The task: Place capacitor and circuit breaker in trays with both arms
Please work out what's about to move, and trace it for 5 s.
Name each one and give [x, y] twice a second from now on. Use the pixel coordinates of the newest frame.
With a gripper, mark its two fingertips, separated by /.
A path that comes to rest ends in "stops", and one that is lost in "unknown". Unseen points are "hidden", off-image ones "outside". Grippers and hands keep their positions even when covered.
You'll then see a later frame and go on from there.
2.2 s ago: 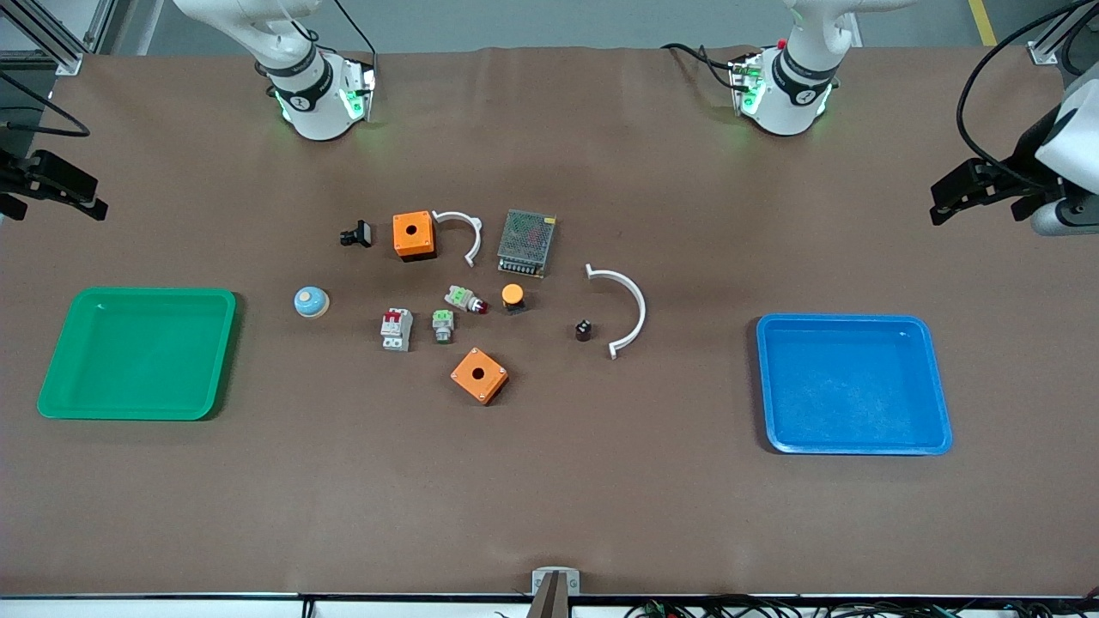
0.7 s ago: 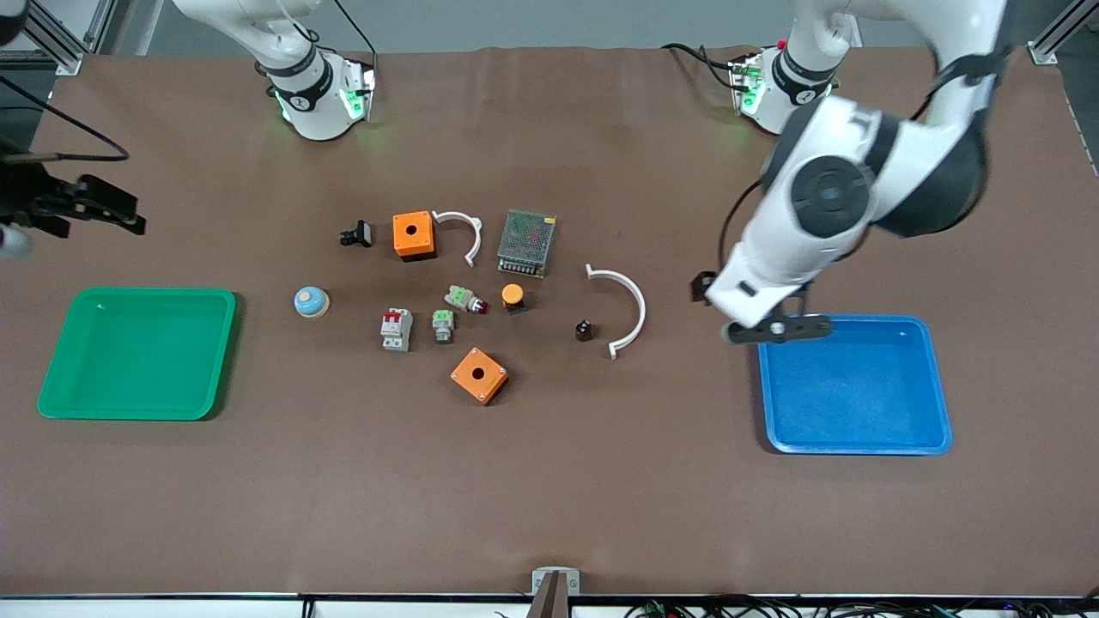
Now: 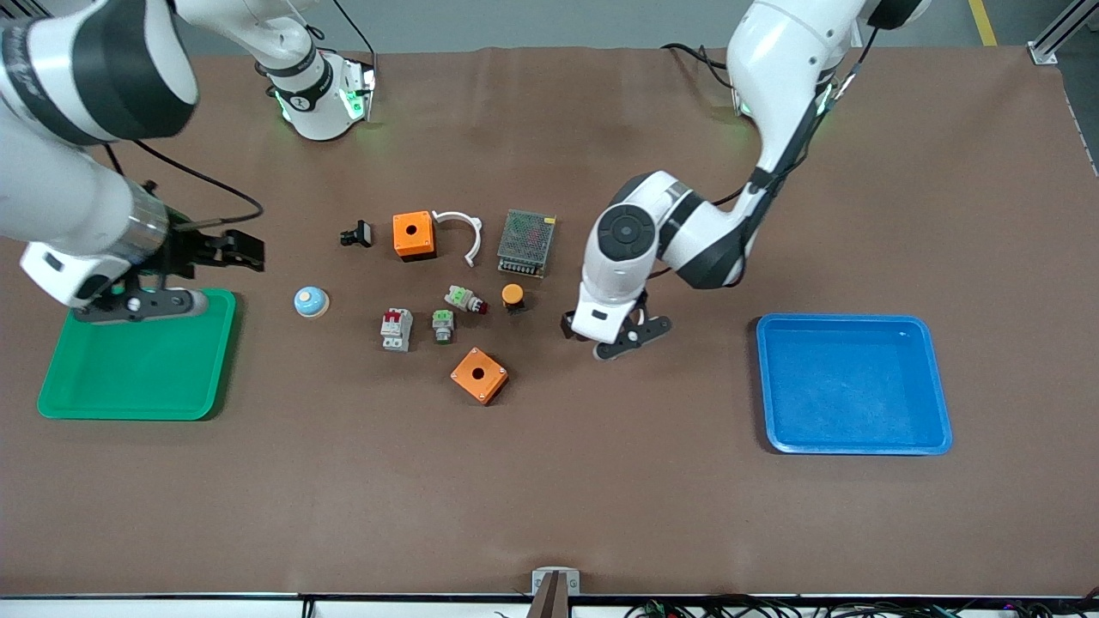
white and red circuit breaker: [397, 330] [397, 330] [397, 330] [397, 330] [397, 330] [395, 330] [365, 331] [268, 331] [165, 327] [148, 337] [150, 344]
small black capacitor: hidden hidden hidden hidden hidden [864, 398] [919, 377] [913, 369] [902, 367] [894, 371] [895, 374]
robot's left gripper: [579, 333]/[620, 315] [564, 331]/[594, 316] [571, 334]/[590, 324] [584, 353]/[599, 345] [735, 402]/[753, 395] [868, 404]/[888, 402] [910, 382]/[928, 382] [907, 375]/[924, 375] [896, 374]/[913, 373] [877, 379]/[910, 379] [883, 394]/[934, 393]
robot's right gripper: [194, 270]/[258, 264] [280, 299]/[336, 291] [326, 316]/[377, 311] [351, 326]/[397, 322] [369, 327]/[413, 324] [381, 329]/[406, 328] [367, 331]/[386, 331] [252, 330]/[272, 331] [151, 325]/[171, 325] [129, 337]/[149, 337] [137, 342]/[157, 342]

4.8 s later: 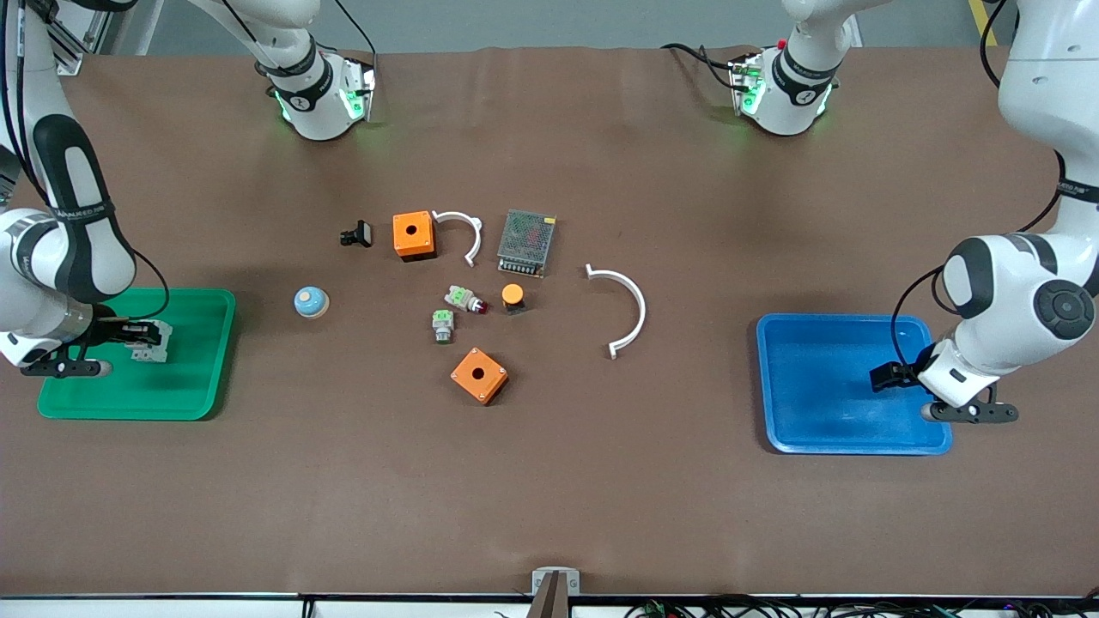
robot's left gripper: [877, 390]/[926, 390] [884, 382]/[939, 378] [865, 367]/[924, 356] [837, 355]/[896, 346] [861, 321]/[926, 310] [879, 278]/[950, 270] [904, 234]/[976, 231] [902, 223]/[974, 220] [919, 226]/[992, 220] stops
robot's right gripper: [135, 340]/[155, 340] [137, 344]/[156, 344] [125, 348]/[158, 348] [102, 332]/[153, 331] [167, 292]/[219, 296] [142, 249]/[201, 253] [90, 241]/[150, 248] [61, 237]/[126, 244] [44, 237]/[112, 244] [37, 236]/[106, 242] [32, 236]/[103, 241]

